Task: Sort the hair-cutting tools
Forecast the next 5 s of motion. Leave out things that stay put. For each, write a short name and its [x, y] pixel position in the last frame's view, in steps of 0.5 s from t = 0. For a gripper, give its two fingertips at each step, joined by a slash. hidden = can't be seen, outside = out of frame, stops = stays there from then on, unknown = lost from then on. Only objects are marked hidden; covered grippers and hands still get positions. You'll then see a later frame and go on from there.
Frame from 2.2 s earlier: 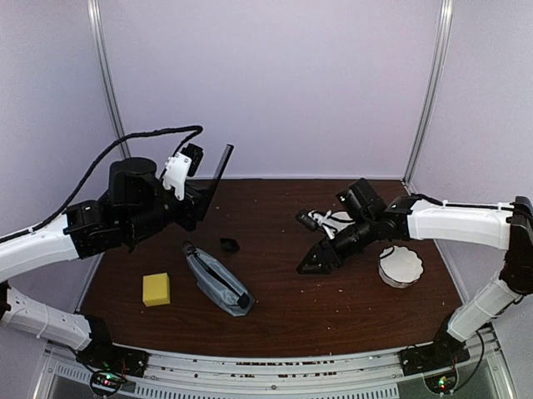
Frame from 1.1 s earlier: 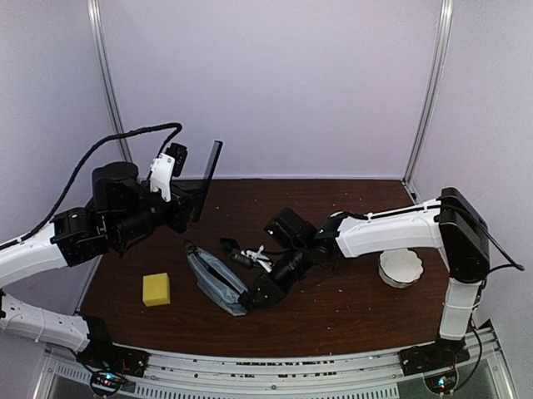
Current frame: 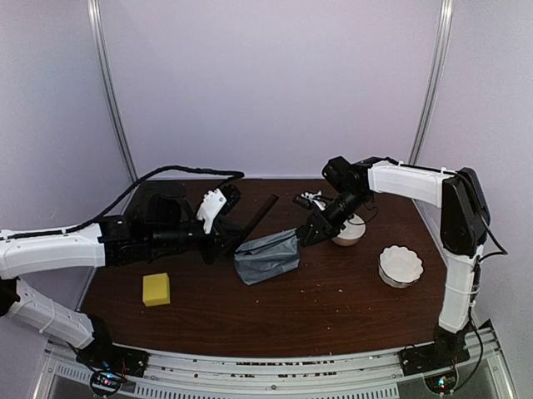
grey zipper pouch: [266, 257] [266, 257] [266, 257] [266, 257] [267, 257] [268, 257] [268, 258] [267, 259] [270, 258] [281, 256] [287, 254]
long black comb: [252, 223] [278, 217] [283, 222] [280, 227] [275, 236] [268, 248] [268, 249] [270, 249] [271, 249] hidden hidden
left gripper: [241, 231]/[244, 234] [268, 223]/[271, 226] [275, 226]/[277, 229] [273, 231]/[275, 235] [267, 239]/[270, 243] [258, 252]/[261, 256] [256, 255]/[258, 259] [257, 254]/[259, 260] [245, 251]/[245, 260] [226, 245]/[220, 255] [247, 247]/[247, 251]
right gripper: [297, 234]/[302, 244] [297, 231]/[300, 234] [297, 230]/[299, 233] [297, 229]/[299, 232] [297, 229]/[299, 231] [298, 229]/[301, 231] [298, 229]/[301, 231] [299, 229]/[302, 232] [304, 230]/[306, 233] [317, 233]/[319, 235] [323, 231]/[326, 234]

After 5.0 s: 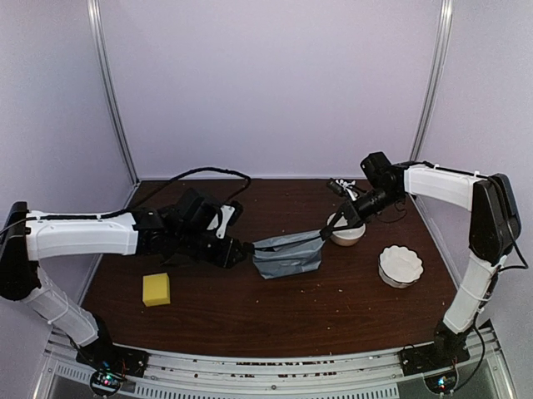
grey zipper pouch: [287, 254] [288, 254] [288, 253] [286, 244] [284, 220] [274, 235] [277, 265] stops
small black clipper guard: hidden hidden hidden hidden [230, 244] [230, 244] hidden [230, 244] [231, 244] [233, 244] [242, 241]
left gripper: [249, 248]/[249, 251] [252, 245]/[252, 248] [254, 240]/[254, 243] [252, 230]/[252, 233] [248, 210]/[248, 213] [240, 213]/[240, 217] [236, 237]/[233, 243] [224, 220]/[218, 228] [222, 227]/[217, 233] [231, 236]/[226, 243] [243, 236]/[238, 242]
right gripper: [324, 231]/[326, 234] [325, 233]/[327, 236] [325, 234]/[327, 236] [324, 224]/[327, 226] [323, 197]/[326, 200] [319, 223]/[321, 225] [322, 243]/[325, 247] [331, 235]/[335, 240] [337, 226]/[341, 230] [338, 226]/[341, 230] [334, 231]/[339, 234]

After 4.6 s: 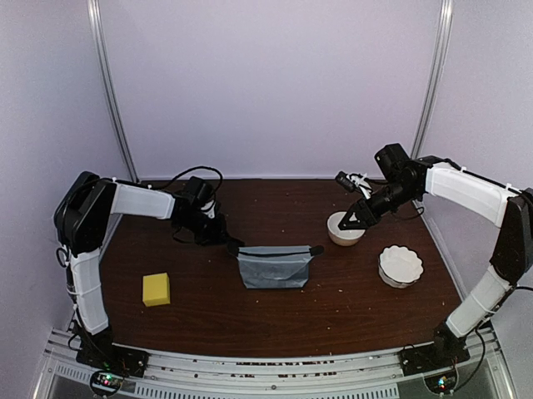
small black clipper guard: [234, 244] [245, 240] [257, 236] [268, 233] [281, 236] [288, 246] [293, 253] hidden hidden hidden hidden
left gripper: [234, 239]/[229, 245] [246, 235]/[242, 241] [258, 231]/[254, 238] [270, 228]/[267, 234] [282, 231]/[279, 237] [289, 241]/[285, 247] [295, 249]/[290, 254] [298, 255]/[293, 260] [300, 257]/[293, 264] [272, 233]/[264, 241] [196, 265]/[177, 268]
right gripper: [338, 226]/[341, 230] [333, 233]/[338, 236] [327, 239]/[334, 241] [322, 246]/[330, 247] [314, 250]/[317, 252] [311, 252]/[314, 254] [311, 252]/[313, 254] [312, 252]/[314, 255] [313, 253]/[315, 255] stops

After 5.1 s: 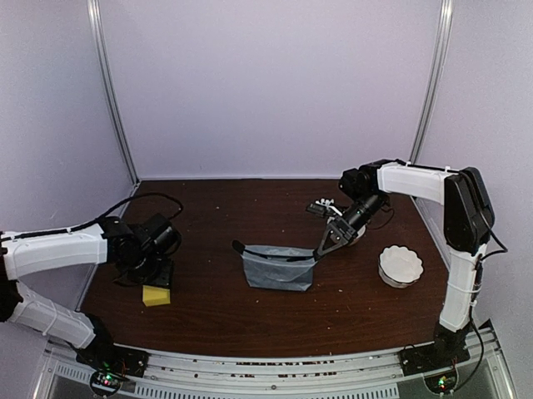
yellow sponge: [156, 289] [159, 289] [200, 238] [245, 224] [266, 223] [270, 225] [276, 231] [281, 236] stops
left gripper: [172, 283]/[148, 284] [167, 293]/[159, 293] [201, 239]/[199, 243] [242, 226]/[243, 231] [263, 227]/[264, 231] [267, 229]/[268, 233] [267, 229]/[267, 234] [269, 231]/[269, 238] [278, 238]/[280, 243] [281, 237]/[284, 243] [284, 237]/[287, 243]
right gripper: [316, 254]/[319, 256] [318, 254]/[321, 256] [335, 233]/[339, 237] [309, 212]/[313, 217] [288, 208]/[291, 213] [279, 216]/[282, 221] [279, 223]/[282, 228] stops

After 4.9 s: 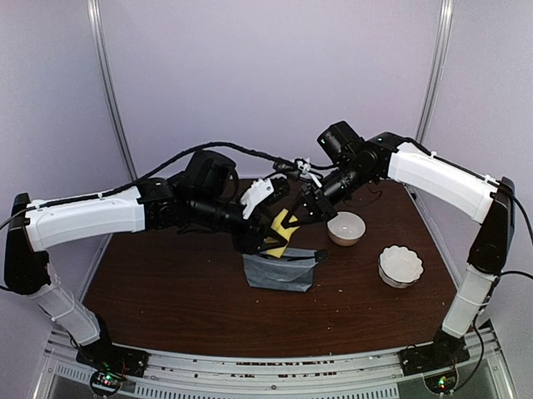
grey zipper pouch: [279, 268] [279, 268] [279, 268] [279, 268] [279, 268] [277, 276] [276, 296] [275, 312] stops
yellow sponge: [281, 233] [283, 234] [268, 242] [248, 248] [236, 252] [236, 254] [253, 273] [270, 289] [275, 293] [281, 297] [281, 303]
left gripper: [284, 237]/[286, 243] [285, 237]/[287, 241] [268, 244]/[269, 248] [249, 250]/[250, 254] [236, 254]/[237, 258] [237, 256]/[238, 260] [253, 274]/[254, 279] [270, 291]/[270, 296] [275, 294]/[276, 299] [281, 298]/[281, 302] [280, 303]/[280, 307]
right gripper: [282, 222]/[285, 227] [282, 226]/[285, 231] [299, 217]/[300, 227] [290, 240]/[293, 245] [284, 255]/[288, 257] [281, 268]/[284, 269] [278, 281]/[281, 282] [278, 290]/[282, 291] stops

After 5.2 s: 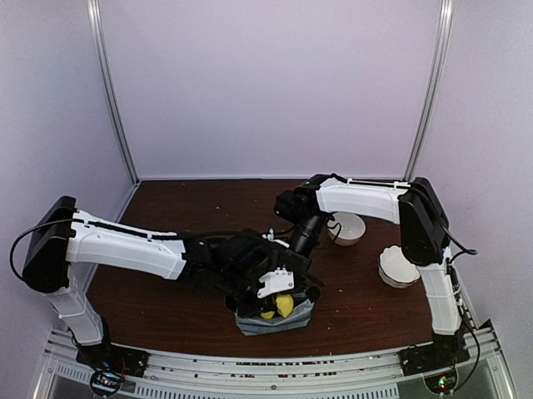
left gripper: [276, 306]/[276, 311] [273, 305]/[272, 310] [272, 303]/[271, 308] [272, 302]/[271, 307] [272, 303]/[271, 308] [271, 303]/[270, 308] [269, 303]/[268, 308] [270, 302]/[270, 307] [269, 303]/[268, 308] [272, 309]/[269, 314] [273, 318]/[270, 323]
right gripper: [281, 290]/[285, 291] [280, 287]/[284, 288] [288, 278]/[294, 280] [302, 275]/[308, 277] [293, 285]/[298, 287] [293, 285]/[299, 287] [296, 284]/[301, 286] [299, 283]/[304, 285] [298, 286]/[304, 287] [305, 273]/[309, 275] [302, 278]/[306, 279]

